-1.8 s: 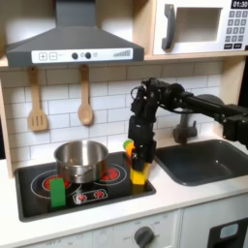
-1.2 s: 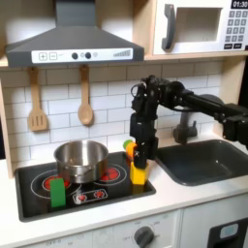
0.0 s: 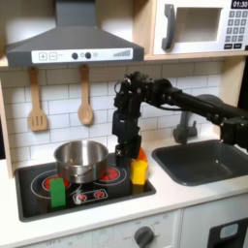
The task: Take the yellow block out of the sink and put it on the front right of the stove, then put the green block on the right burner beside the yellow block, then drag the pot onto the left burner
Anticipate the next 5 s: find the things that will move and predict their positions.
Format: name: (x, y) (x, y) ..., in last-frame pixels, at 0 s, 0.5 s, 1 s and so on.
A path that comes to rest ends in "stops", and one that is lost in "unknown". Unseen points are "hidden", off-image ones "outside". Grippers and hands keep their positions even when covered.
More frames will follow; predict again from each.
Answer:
steel pot: (81, 162) (81, 162) (81, 162) (79, 161) (77, 161) stops
gripper: (127, 159) (119, 161) (108, 166) (94, 169) (85, 173) (87, 173) (83, 174) (83, 174) (84, 182) (78, 178) (73, 167)

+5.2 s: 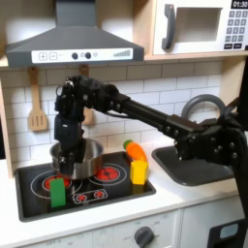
green block: (58, 193) (58, 193) (58, 193) (58, 193) (58, 193) (58, 193) (60, 191) (63, 194) stops
gripper: (72, 164) (64, 166) (57, 167) (56, 176) (57, 181) (57, 181) (63, 179) (64, 173) (61, 170) (61, 176) (64, 176)

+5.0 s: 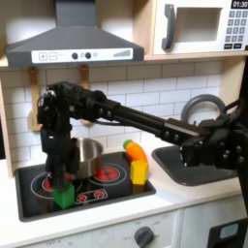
gripper: (64, 176) (64, 182) (62, 186) (63, 187) (63, 187) (66, 186) (68, 186) (67, 190) (66, 190) (65, 191) (65, 191)

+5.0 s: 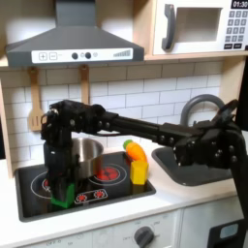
green block: (63, 193) (63, 187) (66, 182) (72, 180) (80, 181) (90, 178) (99, 178) (107, 179) (117, 179) (124, 178) (122, 165)
gripper: (65, 191) (64, 184) (66, 179) (72, 177) (81, 177) (93, 176) (101, 175) (109, 177) (121, 177) (126, 176) (125, 163)

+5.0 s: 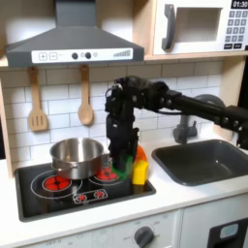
green block: (122, 165) (122, 161) (126, 159) (130, 160) (137, 158) (140, 155) (141, 152) (137, 153) (136, 155) (139, 157) (140, 158)
gripper: (125, 163) (124, 158) (128, 156) (132, 158) (138, 156) (144, 154) (142, 150) (139, 151) (137, 152) (141, 155) (141, 157)

